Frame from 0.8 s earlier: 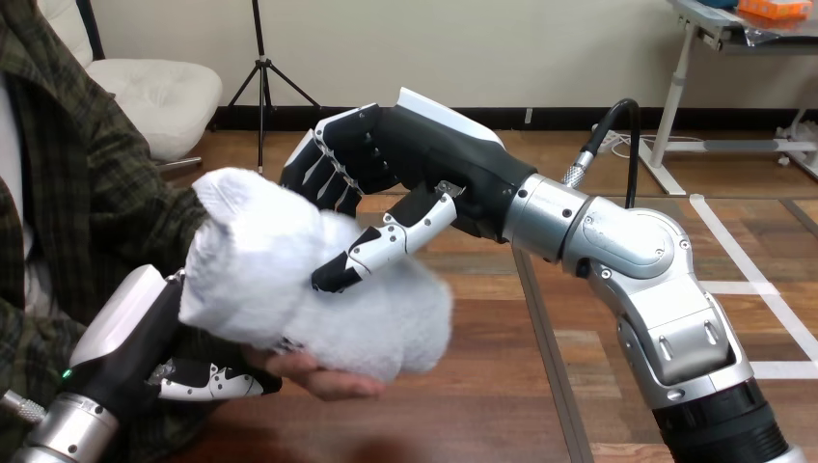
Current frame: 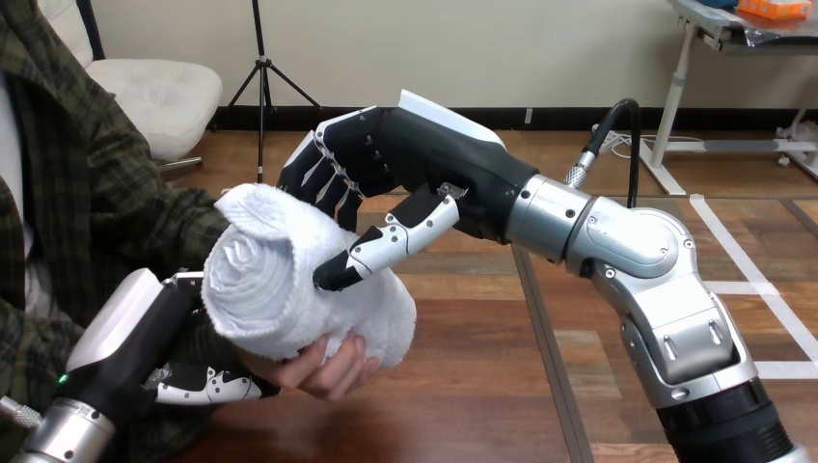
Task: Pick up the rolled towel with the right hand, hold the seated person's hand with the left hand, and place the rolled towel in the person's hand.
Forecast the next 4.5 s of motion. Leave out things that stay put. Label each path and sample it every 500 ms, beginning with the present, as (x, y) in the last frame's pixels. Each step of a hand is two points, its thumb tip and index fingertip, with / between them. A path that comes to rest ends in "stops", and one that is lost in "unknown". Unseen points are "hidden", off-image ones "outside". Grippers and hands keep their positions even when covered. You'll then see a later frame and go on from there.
white rolled towel: (307, 278) (303, 279) (302, 279) (304, 276) (303, 267) (300, 262) (306, 260) (322, 271) (334, 282) (328, 275)
left robot hand: (279, 386)/(220, 279) (276, 390)/(217, 281) (276, 390)/(217, 281) (276, 388)/(221, 280) (273, 385)/(227, 281) (268, 385)/(233, 284) (275, 383)/(242, 274) (284, 383)/(244, 255) (298, 388)/(248, 245) (317, 400)/(266, 250)
right robot hand: (316, 279)/(280, 191) (316, 274)/(280, 192) (320, 260)/(284, 192) (340, 221)/(300, 132) (388, 200)/(354, 79) (445, 193)/(429, 51) (479, 231)/(467, 84) (498, 271)/(489, 131) (506, 309)/(503, 177) (516, 340)/(514, 219)
person's right hand: (326, 336)/(354, 338) (321, 342)/(350, 342) (320, 340)/(348, 340) (323, 336)/(353, 336) (328, 322)/(354, 325) (329, 317)/(353, 320) (338, 319)/(360, 318) (320, 319)/(369, 330) (277, 302)/(367, 338) (275, 296)/(359, 325)

